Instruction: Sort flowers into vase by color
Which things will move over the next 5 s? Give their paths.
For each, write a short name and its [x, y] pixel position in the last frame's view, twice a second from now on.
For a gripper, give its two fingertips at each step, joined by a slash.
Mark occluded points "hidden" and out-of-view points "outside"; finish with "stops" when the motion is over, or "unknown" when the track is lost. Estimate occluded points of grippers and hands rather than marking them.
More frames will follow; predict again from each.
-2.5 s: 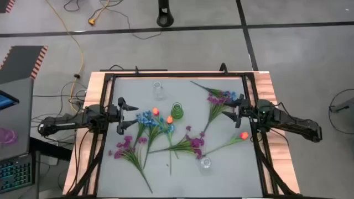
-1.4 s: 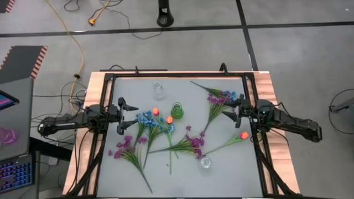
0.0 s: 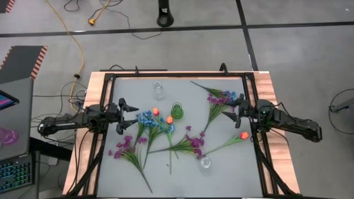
blue flower bunch: [157, 137] [157, 137] [157, 137] [157, 137] [157, 137] [157, 137] [157, 136] [157, 135] [157, 133] [157, 132] [157, 121]
blue flower bunch: [142, 127] [142, 127] [142, 127] [142, 127] [142, 127] [142, 126] [142, 125] [142, 125] [143, 124] [146, 122] [150, 113]
robot's left gripper: [139, 110]/[139, 121] [139, 111]/[138, 120] [138, 105]/[139, 113] [142, 110]/[144, 118] [146, 122]/[148, 129] [149, 135]/[154, 141] [150, 138]/[157, 143] [151, 135]/[157, 140] [151, 135]/[152, 136] [153, 135]/[153, 136] [156, 125]/[157, 126]

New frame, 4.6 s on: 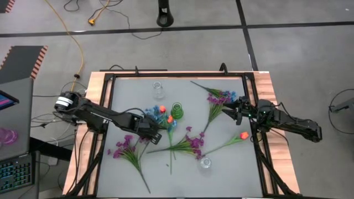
blue flower bunch: [157, 132] [157, 118] [152, 124] [148, 129] [151, 121] [156, 93] [157, 73] [161, 61] [164, 61] [163, 64] [161, 66]
blue flower bunch: [146, 122] [152, 111] [153, 116] [155, 119] stops
robot's left gripper: [154, 134]/[154, 134] [157, 123]/[157, 123] [156, 123]/[156, 123] [138, 137]/[139, 137] [147, 129]/[147, 129] [152, 99]/[152, 99] [151, 78]/[151, 78] [158, 65]/[159, 65] [162, 67]/[162, 67] [160, 69]/[160, 70] [157, 71]/[159, 73]

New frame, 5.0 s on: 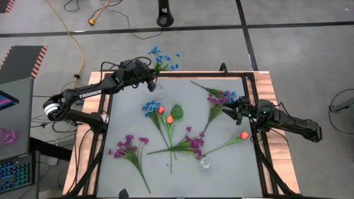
blue flower bunch: [161, 66] [158, 69] [155, 71] [153, 73] stops
robot's left gripper: [157, 71]/[159, 73] [148, 76]/[151, 81] [143, 90]/[145, 96] [146, 98]/[147, 104] [147, 102]/[148, 108] stops
robot's right gripper: [222, 110]/[223, 104] [222, 109]/[223, 105] [223, 104]/[224, 100] [219, 104]/[221, 100] [211, 107]/[215, 104] [208, 110]/[215, 110] [210, 115]/[218, 116] [210, 118]/[218, 119] [208, 117]/[216, 118] [211, 117]/[216, 118] [213, 118]/[213, 118]

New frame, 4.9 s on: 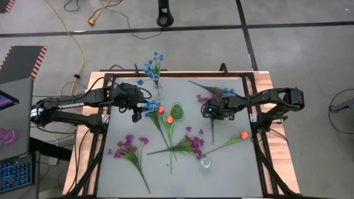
purple flower bunch: [211, 111] [207, 104] [199, 92] [194, 74] [189, 68] [180, 71] [174, 78] [173, 80] [172, 86] [170, 90] [170, 92]
blue flower bunch: [216, 91] [212, 89] [203, 87] [198, 92] [197, 96] stops
robot's left gripper: [148, 103]/[149, 109] [145, 101]/[146, 107] [142, 99]/[143, 106] [142, 99]/[143, 106] [142, 99]/[143, 105] [142, 99]/[143, 105] [142, 99]/[143, 105] [142, 99]/[143, 105] [142, 99]/[143, 105] [138, 103]/[141, 108] [140, 112]/[144, 114]
robot's right gripper: [213, 118]/[213, 118] [208, 112]/[208, 112] [200, 101]/[200, 101] [197, 88]/[197, 88] [191, 84]/[191, 84] [178, 86]/[178, 86] [174, 91]/[174, 91] [174, 93]/[175, 92] [175, 96]/[176, 93] [184, 99]/[187, 92] [193, 99]/[196, 93]

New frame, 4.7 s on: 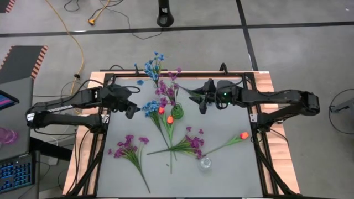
blue flower bunch: [155, 119] [155, 119] [156, 119] [156, 119] [156, 118] [155, 118] [154, 114] [151, 108] [147, 102] [145, 94] [144, 85]
robot's left gripper: [137, 106]/[140, 109] [142, 116]/[147, 117] [151, 120]/[157, 121] [153, 122]/[159, 122] [156, 123]/[162, 122] [155, 122]/[157, 122] [155, 118]/[155, 118] [154, 109]/[154, 110] [148, 105]/[149, 105] [142, 102]/[142, 102] [143, 92]/[143, 93]

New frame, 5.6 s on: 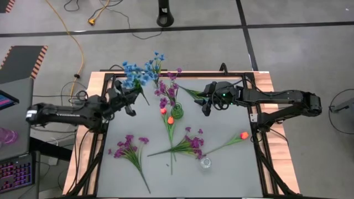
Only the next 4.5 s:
blue flower bunch: [137, 81] [134, 74] [143, 72] [150, 72] [153, 74] [152, 75] stops
robot's left gripper: [141, 88]/[141, 88] [139, 79]/[139, 79] [147, 76]/[148, 76] [154, 74]/[154, 74] [155, 75]/[155, 75] [156, 76]/[157, 77] [153, 77]/[156, 82] [145, 82]/[149, 87] [145, 88]/[148, 94] [148, 93]/[150, 98]
robot's right gripper: [194, 101]/[197, 95] [194, 101]/[197, 95] [194, 101]/[197, 95] [194, 101]/[197, 95] [194, 101]/[197, 95] [194, 101]/[197, 95] [194, 101]/[197, 95] [195, 97]/[199, 92] [199, 87]/[203, 82] [193, 87]/[197, 82]

